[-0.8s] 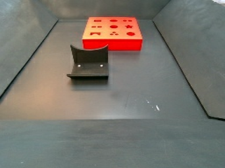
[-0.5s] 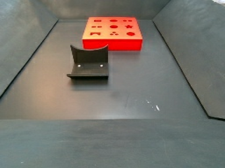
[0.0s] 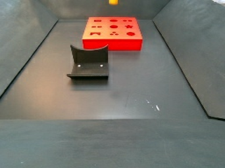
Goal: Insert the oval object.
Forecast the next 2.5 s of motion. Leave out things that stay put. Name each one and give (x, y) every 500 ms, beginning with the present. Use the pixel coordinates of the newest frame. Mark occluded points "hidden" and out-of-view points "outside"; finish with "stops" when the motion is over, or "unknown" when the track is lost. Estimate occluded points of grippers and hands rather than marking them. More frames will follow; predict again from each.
yellow oval peg: (113, 2) (115, 7) (114, 8) (113, 9) (113, 10) (115, 11)

